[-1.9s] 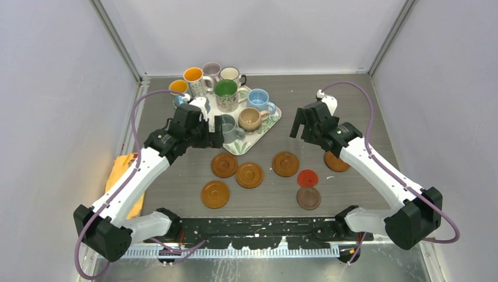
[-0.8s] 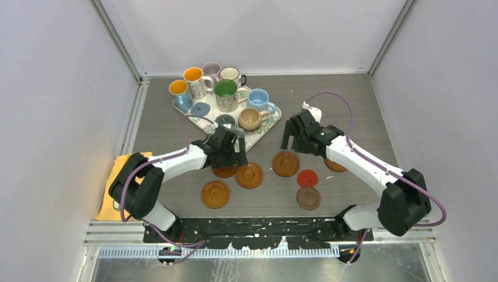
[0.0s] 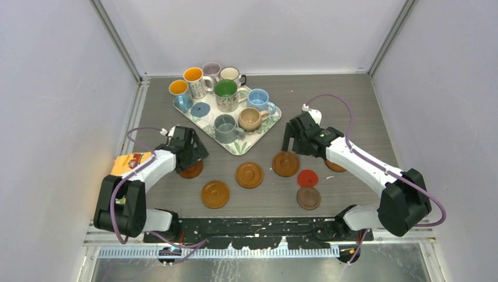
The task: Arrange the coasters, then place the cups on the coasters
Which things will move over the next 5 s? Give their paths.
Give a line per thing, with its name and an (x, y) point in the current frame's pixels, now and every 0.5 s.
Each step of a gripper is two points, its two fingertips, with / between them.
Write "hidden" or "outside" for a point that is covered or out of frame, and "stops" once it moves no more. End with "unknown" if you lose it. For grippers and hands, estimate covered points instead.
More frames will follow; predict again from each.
brown wooden coaster: (190, 166) (188, 167) (188, 167) hidden (188, 167) (188, 167) (187, 167) (186, 167) (177, 168) (173, 169) (172, 169)
brown wooden coaster: (249, 175) (249, 175) (249, 175) (249, 175) (237, 171) (219, 165) (215, 165) (213, 164) (204, 167) stops
robot's left gripper: (186, 167)/(205, 155) (191, 162)/(212, 153) (231, 172)/(253, 172) (250, 172)/(272, 174) (233, 168)/(254, 166) (214, 163)/(235, 158) (210, 166)/(231, 161) (214, 167)/(235, 163) (200, 166)/(220, 158) (204, 169)/(225, 162) (212, 168)/(233, 163)
robot's right gripper: (286, 147)/(309, 151) (285, 149)/(308, 152) (288, 146)/(311, 150) (294, 148)/(318, 152) (295, 149)/(318, 154) (293, 150)/(317, 155) (292, 152)/(315, 156) (289, 156)/(312, 159) stops

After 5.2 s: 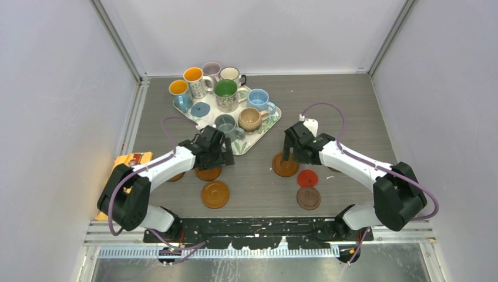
brown wooden coaster: (286, 164) (285, 164) (263, 166) (254, 167) (250, 166) stops
brown wooden coaster: (337, 160) (337, 160) (337, 160) (337, 160) (337, 160) (337, 160) hidden (337, 160) (337, 160) (337, 160) (325, 157)
robot's left gripper: (211, 167)/(232, 162) (211, 158)/(233, 154) (199, 152)/(222, 147) (194, 153)/(217, 148) (195, 153)/(218, 148) (195, 154)/(218, 149) (197, 154)/(220, 150) (205, 155)/(227, 151) (210, 155)/(231, 152) stops
robot's right gripper: (288, 157)/(311, 160) (287, 164)/(309, 165) (260, 165)/(282, 162) (242, 169)/(263, 165) (250, 163)/(271, 161) (253, 167)/(274, 165) (253, 164)/(275, 162) (281, 148)/(303, 153) (318, 144)/(336, 157) (321, 144)/(337, 159) (306, 140)/(322, 153)

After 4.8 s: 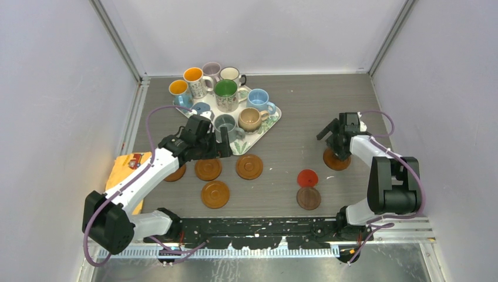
brown wooden coaster: (337, 158) (305, 156) (286, 167) stops
small red coaster: (307, 178) (307, 178) (307, 178) (307, 178) hidden hidden (317, 181) (324, 186) (327, 189) (326, 188) (323, 184)
robot's right gripper: (318, 140)/(333, 155) (284, 144)/(302, 154) (262, 158)/(282, 166) (263, 161)/(283, 168) (274, 162)/(295, 171) (277, 174)/(297, 185) (277, 173)/(297, 184) (299, 165)/(318, 178) (309, 171)/(329, 184) (315, 188)/(333, 204) (312, 177)/(328, 195)

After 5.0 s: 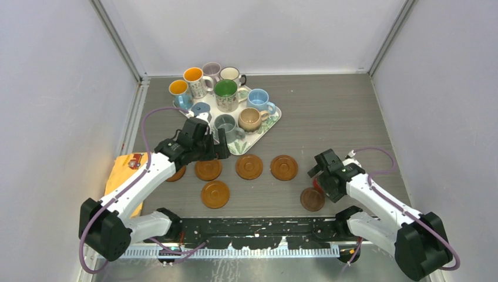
small red coaster: (323, 184) (316, 175) hidden (315, 167) hidden hidden (315, 167) stops
dark walnut coaster: (312, 199) (311, 199) (311, 199) (311, 199) (311, 199) (311, 199) (317, 196) (336, 183) (345, 169) stops
robot's left gripper: (207, 155)/(229, 153) (207, 156)/(229, 153) (207, 155)/(229, 153) (207, 155)/(229, 154) (208, 156)/(230, 154) (208, 156)/(230, 155) (208, 156)/(229, 154) (207, 157)/(228, 156) (207, 157)/(228, 156) (205, 159)/(227, 158) (202, 170)/(224, 166)
robot's right gripper: (312, 177)/(328, 195) (310, 165)/(325, 182) (299, 171)/(316, 187) (303, 159)/(317, 177) (303, 164)/(320, 180) (298, 177)/(314, 194) (308, 171)/(321, 190) (334, 161)/(344, 181) (340, 143)/(349, 163) (339, 138)/(349, 157) (337, 136)/(349, 155)

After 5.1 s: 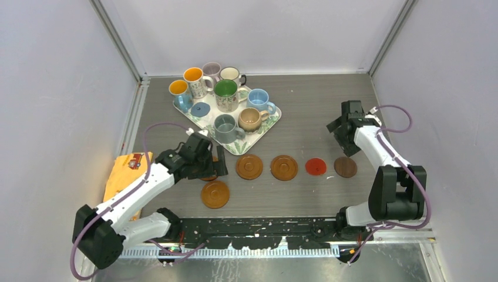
brown wooden coaster: (215, 194) (218, 195) (257, 194) (258, 194) (258, 194) (263, 193) (294, 194) (304, 195) (304, 195) (305, 195) (312, 192)
robot's left gripper: (205, 175)/(227, 172) (222, 193)/(245, 193) (267, 195)/(290, 201) (206, 166)/(227, 159) (197, 172)/(218, 165) stops
robot's right gripper: (331, 133)/(345, 151) (313, 131)/(330, 147) (318, 129)/(336, 144) (258, 156)/(280, 166) (234, 181)/(255, 190) (249, 178)/(267, 190) (301, 176)/(316, 195) (324, 165)/(337, 186) (283, 169)/(301, 185) (284, 174)/(300, 191) (307, 167)/(317, 188)

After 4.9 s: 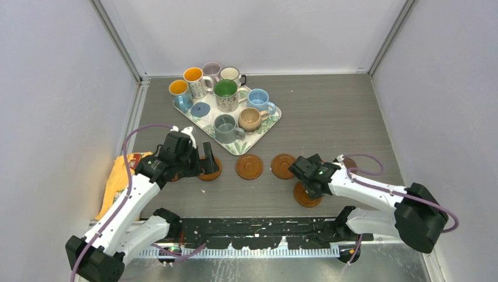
brown wooden coaster: (307, 193) (324, 189) (337, 189) (351, 192) (354, 192) (355, 193) (356, 193) (361, 191) (375, 183) (380, 174) (378, 168)
robot's left gripper: (196, 172)/(218, 168) (196, 172)/(218, 168) (196, 168)/(218, 164) (196, 165)/(217, 161) (199, 163)/(220, 159) (200, 163)/(221, 160) (201, 164)/(222, 161) (200, 165)/(221, 162) (200, 164)/(221, 161) stops
robot's right gripper: (300, 169)/(311, 189) (320, 165)/(328, 187) (334, 166)/(341, 188) (353, 171)/(358, 193) (368, 157)/(373, 178) (372, 152)/(376, 174) (358, 168)/(360, 191) (364, 171)/(365, 193) (375, 163)/(379, 183) (377, 152)/(383, 172) (371, 144)/(377, 164)

